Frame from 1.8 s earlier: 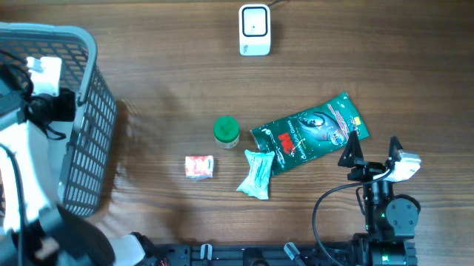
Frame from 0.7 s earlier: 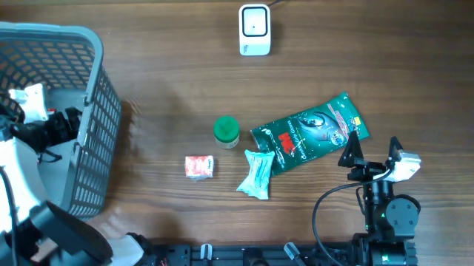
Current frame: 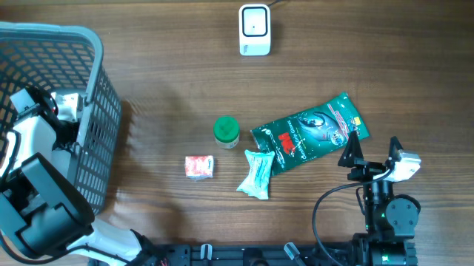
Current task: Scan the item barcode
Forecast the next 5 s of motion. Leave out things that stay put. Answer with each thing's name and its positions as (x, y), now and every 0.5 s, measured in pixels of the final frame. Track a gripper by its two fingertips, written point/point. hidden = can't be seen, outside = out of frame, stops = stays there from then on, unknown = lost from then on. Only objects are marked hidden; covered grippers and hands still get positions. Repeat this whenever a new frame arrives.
slim green and white box: hidden hidden hidden (91, 111) (167, 147) (256, 122) hidden hidden (285, 151) stops
robot's left gripper: (79, 136)/(101, 133) (79, 136)/(85, 135) (41, 105)/(48, 104) (84, 105)/(92, 105) (161, 132)/(165, 134) (261, 109)/(263, 111) (293, 131)/(303, 138) (258, 86)/(296, 106) (98, 52)/(153, 38) (60, 58)/(114, 36) outside/(19, 48)

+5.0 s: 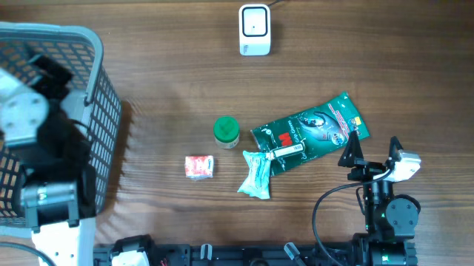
red stick sachet: hidden hidden hidden (46, 132) (48, 133) (48, 126) (58, 96) (123, 106) (178, 130) (193, 143) (193, 147)
robot's left gripper: outside/(19, 48) (3, 123)/(21, 85) (42, 151)/(49, 115) (40, 154)/(45, 119) (39, 147)/(40, 140) (38, 131)/(38, 131) outside (126, 90)/(126, 90) (168, 116)/(168, 116) (178, 134)/(178, 134) (160, 141)/(194, 133)

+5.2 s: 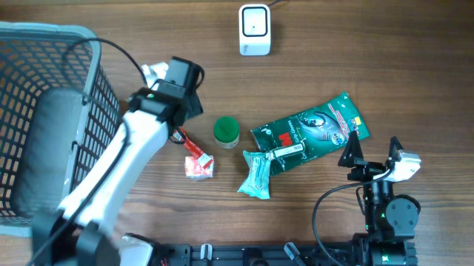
robot's left gripper: (150, 114)/(187, 102) (32, 25)/outside outside/(39, 13) outside outside outside outside outside outside outside outside
robot's right gripper: (353, 132)/(391, 137) (353, 132)/(391, 137) (353, 132)/(391, 137) (338, 135)/(344, 141) (321, 140)/(332, 149) (313, 156)/(330, 186) (267, 149)/(286, 174) (279, 146)/(286, 158) (280, 144)/(284, 147) (272, 136)/(291, 163) (303, 143)/(316, 169)

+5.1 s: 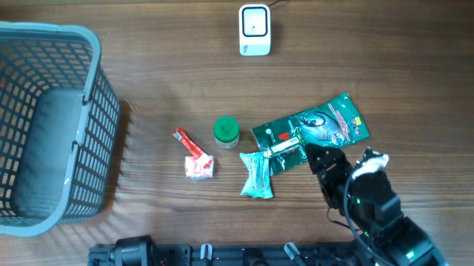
slim green and white box: (282, 147) (282, 147) (282, 146) (280, 147) (276, 146) (262, 139) (253, 130) (250, 138) (256, 139) (276, 93) (296, 28)
robot's left gripper: outside outside outside outside outside outside outside outside (83, 155)/(131, 150) (133, 150)/(176, 164) (137, 155)/(178, 169)
robot's right gripper: (307, 145)/(318, 170) (290, 152)/(297, 173) (275, 144)/(278, 161) (274, 149)/(276, 156) (269, 152)/(272, 157) (262, 139)/(268, 140) (257, 136)/(258, 136) (265, 150)/(265, 149) (265, 150)/(266, 149) (277, 107)/(277, 107) (305, 42)/(306, 42)

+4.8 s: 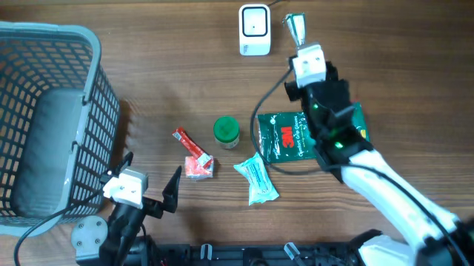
slim green and white box: (298, 35) (292, 15) (282, 21) (274, 20) (276, 16) (309, 32) (385, 77) (461, 122) stops
robot's left gripper: (136, 153)/(177, 167) (144, 169)/(183, 181) (148, 179)/(185, 190) stops
robot's right gripper: (303, 48)/(304, 48) (290, 21)/(291, 21) (278, 33)/(278, 32) (275, 27)/(275, 27) (265, 33)/(265, 32) (316, 16)/(317, 15) (458, 87)/(459, 87) (455, 98)/outside (362, 70)/(391, 94) (326, 95)/(337, 118) (313, 113)/(325, 141)

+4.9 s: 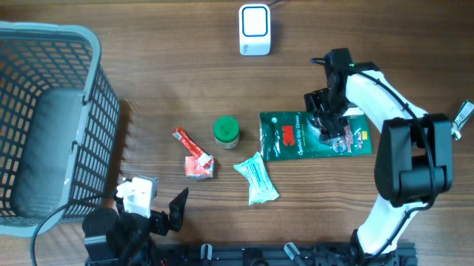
green 3M gloves pack: (315, 134) (319, 124) (326, 103) (284, 70) (250, 92) (242, 118) (240, 130) (257, 110) (260, 80) (261, 72) (255, 71)
robot's right gripper: (310, 112)/(322, 139) (319, 124)/(322, 129) (322, 95)/(323, 96) (277, 71)/(277, 70) (243, 114)/(242, 112) (226, 132)/(225, 130) (228, 137)/(227, 137) (246, 122)/(247, 122) (268, 81)/(269, 81) (264, 70)/(265, 70) (258, 60)/(260, 60)

